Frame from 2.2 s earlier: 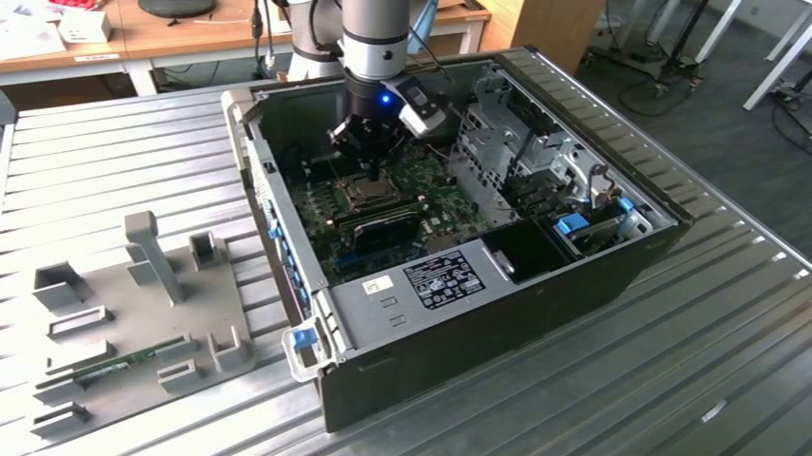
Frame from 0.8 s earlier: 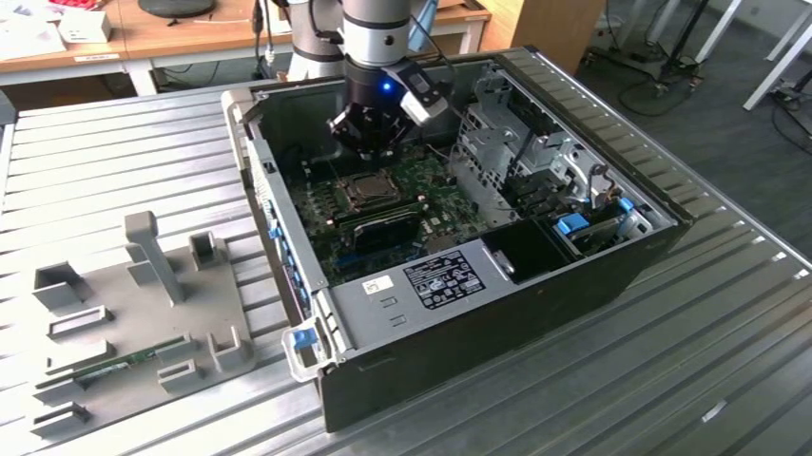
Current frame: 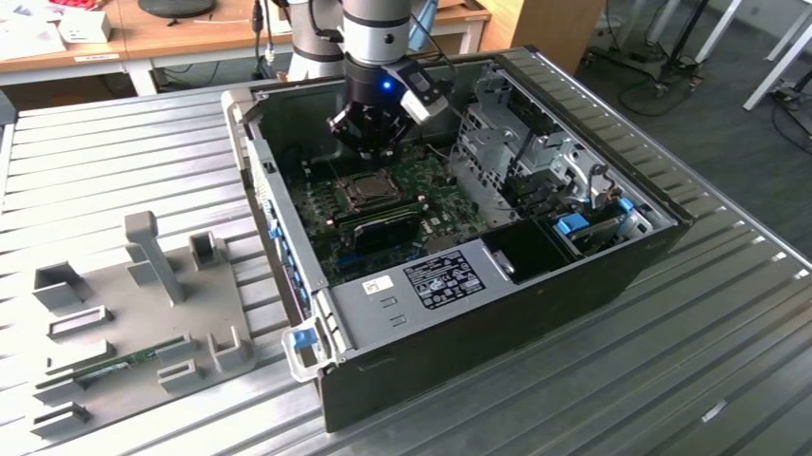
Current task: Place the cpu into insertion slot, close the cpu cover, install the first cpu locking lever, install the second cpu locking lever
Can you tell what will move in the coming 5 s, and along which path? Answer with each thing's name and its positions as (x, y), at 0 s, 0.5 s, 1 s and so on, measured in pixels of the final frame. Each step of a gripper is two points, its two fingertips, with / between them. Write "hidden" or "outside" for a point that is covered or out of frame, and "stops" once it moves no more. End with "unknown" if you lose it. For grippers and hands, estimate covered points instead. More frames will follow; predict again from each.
gripper: (374, 166)/(374, 166) (374, 166)/(374, 166) (370, 168)/(370, 168) (364, 169)/(364, 169) (360, 170)/(360, 170) (357, 171)/(357, 171) (357, 169)/(356, 169) (357, 166)/(356, 166) (356, 166)/(356, 166) (352, 167)/(352, 167) (344, 169)/(344, 169)

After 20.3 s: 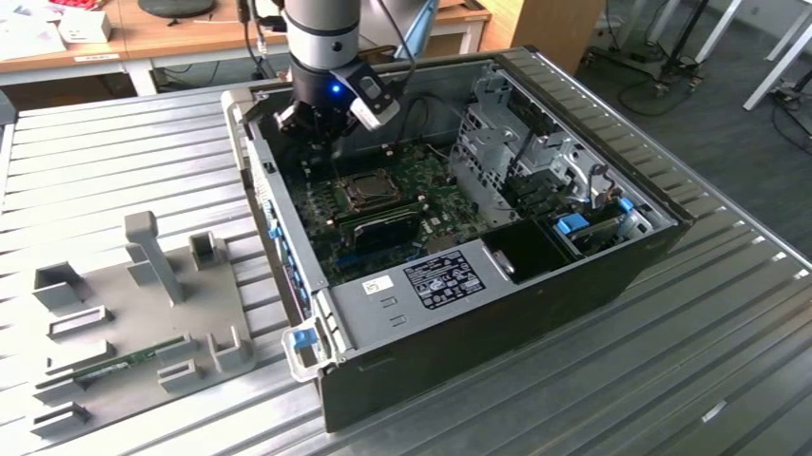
metal CPU locking lever: (336, 166) (337, 163) (339, 162) (346, 162) (357, 163) stops
gripper: (327, 155)/(327, 155) (330, 154)/(330, 154) (333, 153)/(333, 153) (336, 151)/(336, 151) (339, 150)/(339, 150) (339, 150)/(339, 150) (341, 152)/(341, 152) stops

